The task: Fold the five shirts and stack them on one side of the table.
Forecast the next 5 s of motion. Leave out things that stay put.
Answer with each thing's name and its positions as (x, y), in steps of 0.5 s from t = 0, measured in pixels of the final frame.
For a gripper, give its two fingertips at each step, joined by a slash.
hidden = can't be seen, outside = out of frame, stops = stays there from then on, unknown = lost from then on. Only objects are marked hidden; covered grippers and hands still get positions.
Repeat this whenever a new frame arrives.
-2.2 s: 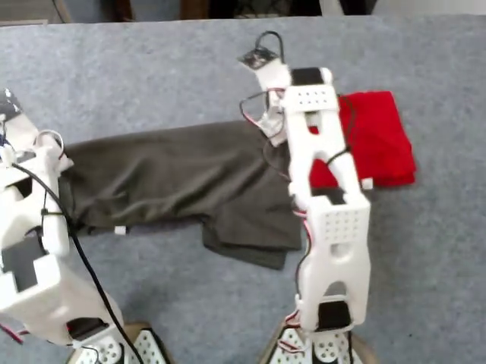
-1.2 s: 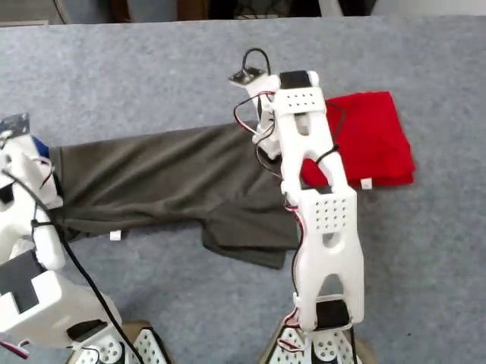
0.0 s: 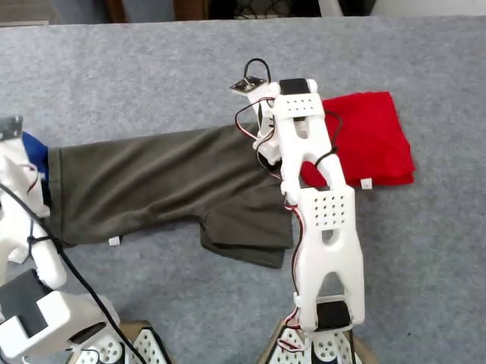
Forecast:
olive green shirt: (184, 188) (184, 188) (184, 186) (184, 183) (184, 182) (184, 182) (184, 182) (184, 187) (184, 196) stops
left gripper: (46, 218)/(39, 221) (84, 179)/(77, 182) (78, 161)/(71, 165) (73, 144)/(64, 148) (76, 157)/(68, 161) (85, 191)/(78, 195) stops
right gripper: (273, 166)/(279, 162) (278, 155)/(285, 152) (284, 152)/(291, 148) (290, 149)/(296, 145) (282, 178)/(289, 174) (265, 235)/(271, 229) (258, 244)/(263, 238) (251, 239)/(256, 234) (252, 253)/(257, 247) (266, 245)/(271, 239) (286, 227)/(291, 222)

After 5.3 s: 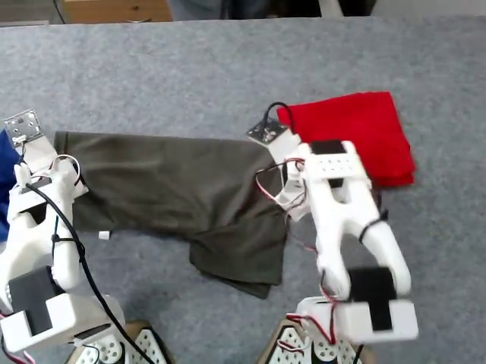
olive green shirt: (184, 199) (184, 199) (184, 199) (184, 199) (182, 195) (180, 190) (175, 184) stops
right gripper: (298, 217)/(304, 212) (265, 267)/(270, 257) (244, 283)/(248, 266) (237, 280)/(240, 272) (240, 256)/(243, 251) (245, 229)/(249, 224) (237, 199)/(241, 194) (234, 171)/(238, 165) (249, 167)/(251, 155) (258, 160)/(260, 147) (264, 151)/(267, 139)

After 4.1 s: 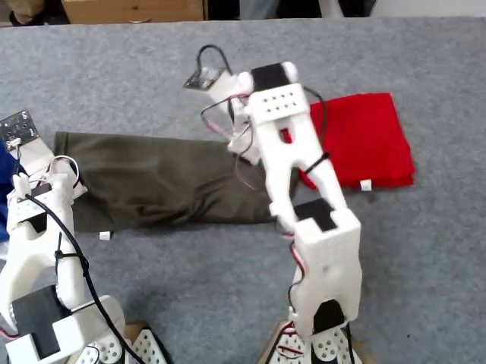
olive green shirt: (173, 182) (173, 182) (173, 182) (173, 182) (173, 182) (173, 182) (173, 182) (175, 182) (194, 184) stops
left gripper: (84, 191)/(77, 196) (84, 191)/(77, 196) (84, 191)/(77, 196) (84, 191)/(77, 196) (85, 190)/(78, 195) (86, 190)/(78, 195) (86, 190)/(78, 195) (86, 190)/(78, 195) (88, 180)/(79, 193) (92, 176)/(83, 190) (95, 172)/(87, 186)
right gripper: (253, 168)/(254, 153) (259, 158)/(261, 145) (266, 149)/(269, 137) (282, 174)/(284, 162) (287, 197)/(281, 184) (283, 201)/(268, 187) (273, 190)/(267, 187) (279, 187)/(274, 184) (309, 187)/(304, 184) (308, 183)/(301, 178) (307, 179)/(299, 173)

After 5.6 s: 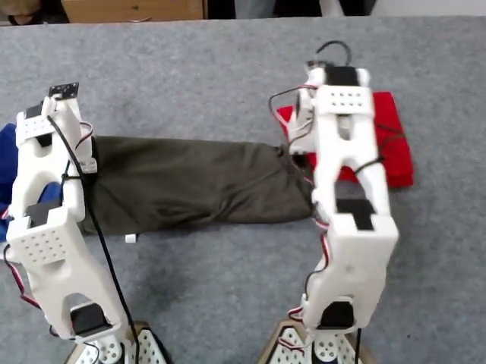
olive green shirt: (194, 184) (204, 182) (224, 182) (245, 182) (250, 181) stops
left gripper: (93, 177)/(89, 182) (117, 158)/(111, 162) (170, 151)/(163, 153) (232, 158)/(225, 159) (274, 168)/(266, 171) (277, 157)/(267, 163) (195, 143)/(184, 150) (104, 173)/(96, 181) (109, 194)/(101, 204) stops
right gripper: (310, 166)/(301, 157) (349, 150)/(341, 142) (392, 151)/(385, 142) (429, 162)/(423, 153) (432, 168)/(425, 158) (431, 167)/(424, 157) (374, 166)/(367, 157) (268, 165)/(260, 160) (229, 165)/(223, 163) (241, 173)/(235, 170) (279, 190)/(272, 188)

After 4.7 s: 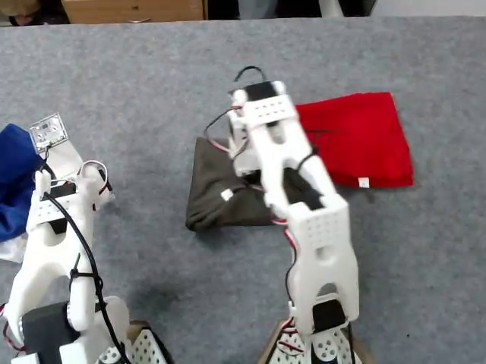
olive green shirt: (251, 184) (251, 184) (251, 185) (250, 186) (250, 187) (250, 190) (249, 193) stops
right gripper: (254, 178)/(248, 176) (295, 198)/(288, 195) (327, 200)/(320, 198) (304, 202)/(297, 200) (281, 204)/(274, 202) (285, 202)/(278, 200) (296, 199)/(289, 196) (301, 211)/(293, 209) (301, 235)/(294, 233) (299, 214)/(293, 212) (300, 219)/(293, 217)

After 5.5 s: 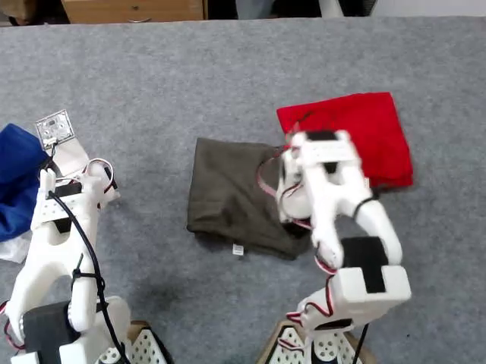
olive green shirt: (250, 196) (250, 196) (250, 196) (250, 196) (250, 196) (255, 179) (268, 154) (321, 115) (341, 123) (342, 125) (342, 127)
left gripper: (115, 192)/(107, 202) (159, 164)/(151, 169) (132, 180)/(124, 186) (130, 181)/(121, 187) (130, 181)/(121, 187) (130, 181)/(121, 187) (130, 181)/(121, 187) (130, 181)/(121, 187) (130, 181)/(121, 187) outside outside
right gripper: (301, 232)/(294, 230) (330, 196)/(323, 194) (292, 200)/(280, 190) (294, 213)/(273, 202) (284, 212)/(274, 207) (287, 185)/(280, 182) (299, 150)/(292, 147) (344, 122)/(337, 120) (380, 125)/(373, 121) (377, 108)/(366, 101) (374, 93)/(361, 84)

